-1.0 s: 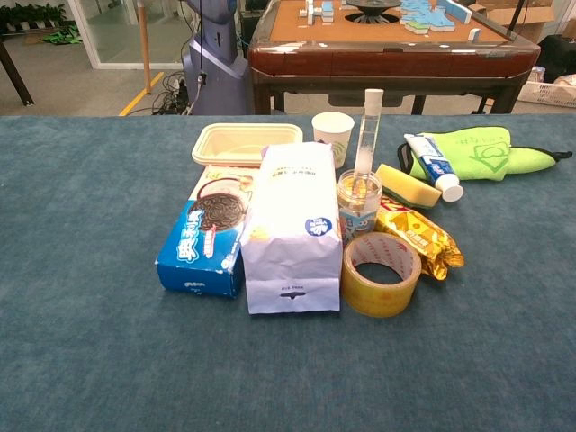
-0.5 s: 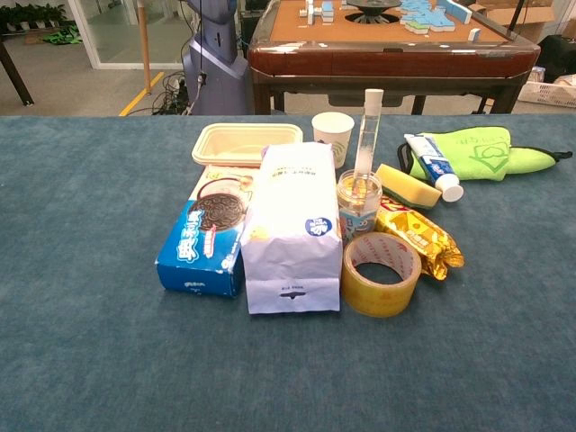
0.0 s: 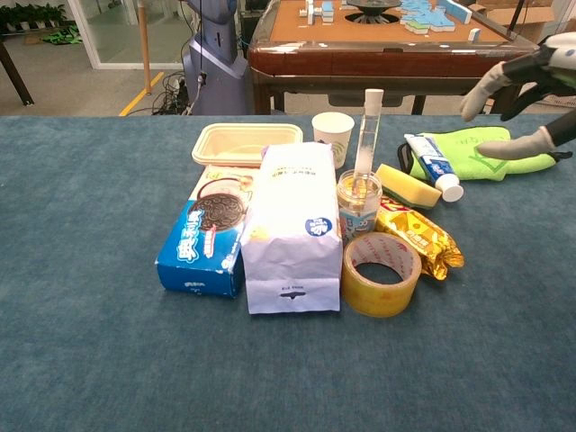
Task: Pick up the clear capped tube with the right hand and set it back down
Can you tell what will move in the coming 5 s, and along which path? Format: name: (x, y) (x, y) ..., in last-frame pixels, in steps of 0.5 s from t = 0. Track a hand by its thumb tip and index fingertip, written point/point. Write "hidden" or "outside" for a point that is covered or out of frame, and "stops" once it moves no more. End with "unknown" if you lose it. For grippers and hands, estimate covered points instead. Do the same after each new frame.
clear tube with white cap: (364, 161) (364, 161) (364, 161) (350, 163) (346, 166) (346, 164) (352, 151) (389, 105) (490, 70) (490, 89) (513, 90)
right robot hand: (478, 149)/(465, 118) (401, 165)/(395, 139) (365, 176)/(364, 148) (357, 183)/(357, 155) (347, 182)/(348, 155) (345, 174)/(343, 152) (348, 160)/(347, 142) (385, 108)/(382, 97) (493, 56)/(483, 52) (493, 78)/(481, 76) (511, 92)/(501, 83)

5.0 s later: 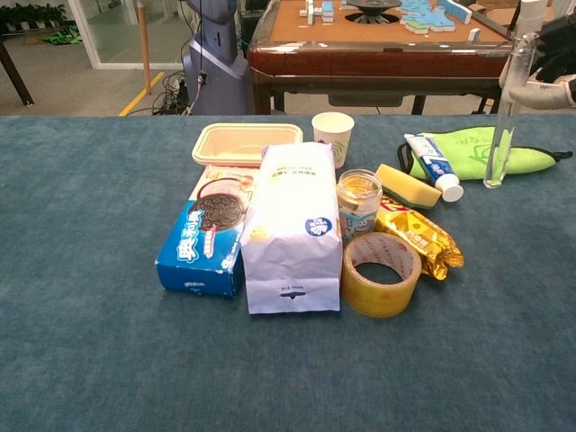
clear tube with white cap: (513, 90) (486, 96) (501, 100) (484, 88) (509, 101) (434, 82) (390, 77) (386, 92) (362, 130) (351, 162) (348, 163)
right robot hand: (511, 92)/(501, 83) (488, 92)/(474, 89) (498, 102)/(488, 92) (491, 78)/(475, 76) (506, 105)/(496, 94) (441, 65)/(428, 61) (398, 55)/(387, 54) (389, 77)/(380, 75) (359, 133)/(353, 122) (347, 169)/(337, 154) (368, 147)/(348, 106)

